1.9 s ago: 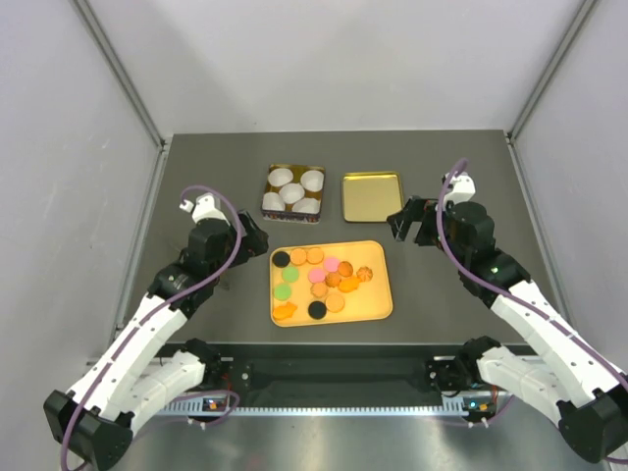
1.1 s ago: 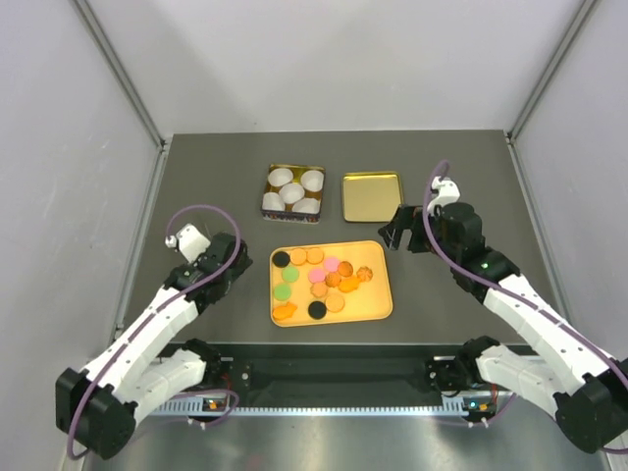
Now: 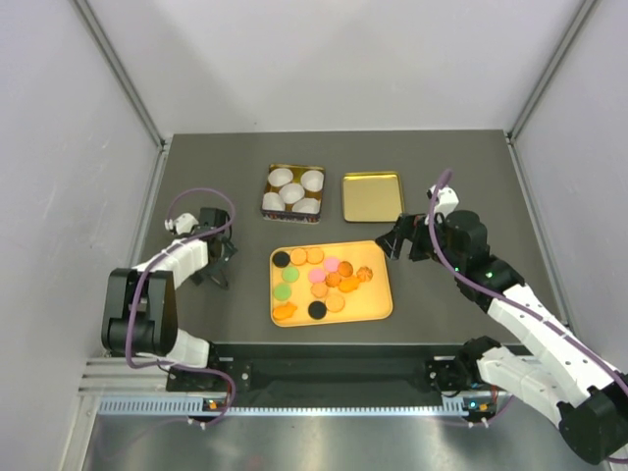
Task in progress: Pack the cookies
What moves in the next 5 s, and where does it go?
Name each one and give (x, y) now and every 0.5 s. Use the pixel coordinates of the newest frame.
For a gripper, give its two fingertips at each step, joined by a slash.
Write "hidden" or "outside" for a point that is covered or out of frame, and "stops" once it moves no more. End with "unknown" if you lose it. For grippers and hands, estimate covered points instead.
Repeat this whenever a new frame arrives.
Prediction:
metal tongs: (203, 263) (205, 261) (206, 260) (207, 259) (214, 239) (233, 218) (262, 232) (289, 253) (291, 266) (292, 280) (294, 288)
robot's left gripper: (200, 278)/(223, 257) (200, 270)/(222, 251) (199, 269)/(219, 252) (202, 265)/(213, 256) (212, 248)/(223, 242) (227, 225)/(240, 221) (253, 233)/(267, 232) (278, 257)/(291, 259) (287, 278)/(300, 281) (281, 289)/(295, 293) (277, 294)/(292, 299)

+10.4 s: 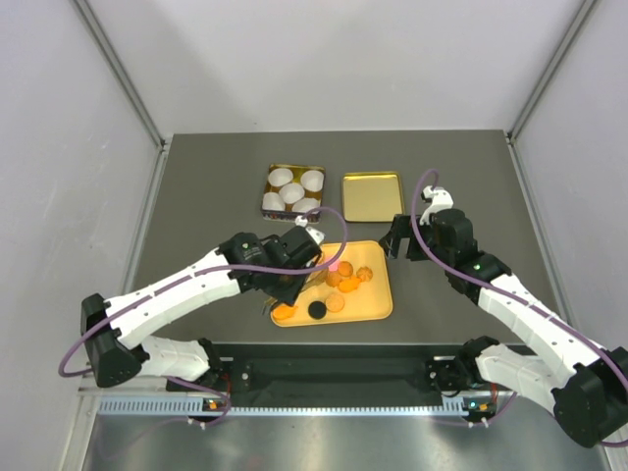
metal tongs: (297, 287) (292, 232) (279, 203) (274, 188) (275, 186) (276, 186) (286, 193) (294, 249) (297, 275) (306, 289) (315, 291)
orange flower-shaped cookie: (320, 273) (308, 213) hidden hidden hidden hidden hidden (281, 183) stops
robot's left gripper: (282, 292)/(293, 298) (280, 241)/(292, 244) (266, 202)/(278, 203) (264, 192)/(275, 193) (264, 190)/(276, 191) (264, 190)/(277, 191) (279, 196)/(293, 199) (280, 259)/(293, 265) (278, 285)/(290, 293) (291, 296)/(302, 306) (300, 293)/(311, 303)

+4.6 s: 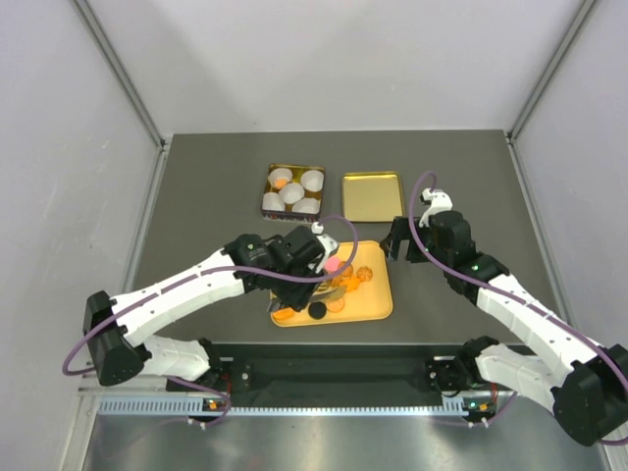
metal tongs: (309, 292) (318, 290) (320, 290) (323, 290) (324, 290) (327, 289) (321, 271) (309, 237) (300, 200) (306, 190) (306, 189)
orange fish-shaped cookie: (348, 285) (348, 285) (350, 283) (352, 282) (354, 281) (360, 280) (352, 258) (334, 214) hidden hidden hidden
robot's left gripper: (293, 296)/(305, 306) (301, 292)/(313, 302) (305, 292)/(317, 302) (307, 292)/(318, 302) (309, 291)/(320, 301) (312, 291)/(320, 300) (310, 283)/(318, 291) (292, 240)/(303, 245) (288, 201)/(299, 204) (298, 194)/(308, 196) (297, 195)/(307, 197)

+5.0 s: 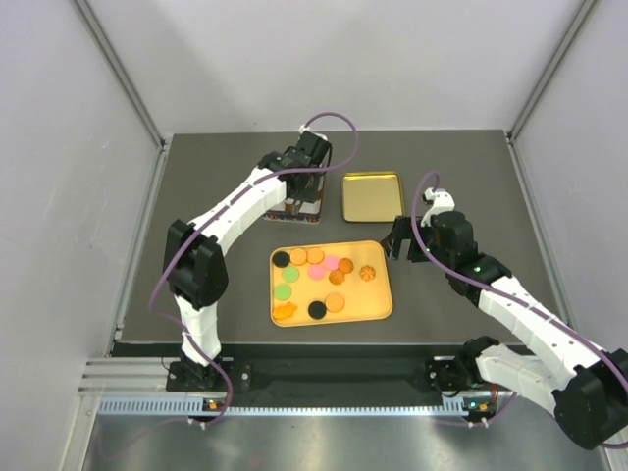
metal tongs: (306, 189) (304, 190) (302, 192) (299, 194) (299, 194) (297, 189) (296, 220) (310, 270) (313, 279) (314, 283) (316, 284)
robot's left gripper: (297, 195)/(306, 198) (295, 195)/(305, 197) (294, 195)/(304, 197) (292, 201)/(302, 203) (291, 200)/(304, 203) (292, 192)/(305, 195) (288, 223)/(301, 228) (300, 276)/(312, 284) (299, 283)/(312, 292) (301, 286)/(315, 296) (302, 287)/(315, 298)

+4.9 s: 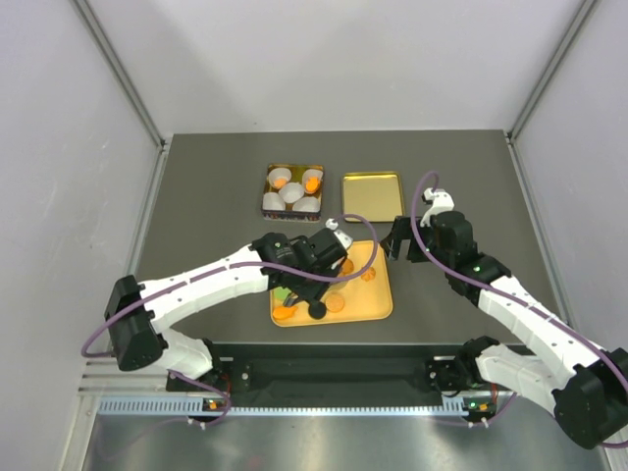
metal tongs: (316, 284) (314, 288) (316, 282) (314, 280) (314, 272) (308, 248) (291, 207) (291, 199) (288, 199) stops
orange swirl cookie: (337, 275) (337, 273) (338, 269) (337, 267) (337, 258) (337, 242) hidden hidden hidden hidden hidden
robot's left gripper: (302, 287)/(316, 298) (302, 288)/(314, 297) (305, 282)/(315, 289) (303, 281)/(312, 288) (302, 276)/(312, 283) (299, 248)/(310, 254) (280, 208)/(291, 211) (282, 202)/(292, 204) (278, 203)/(288, 205) stops

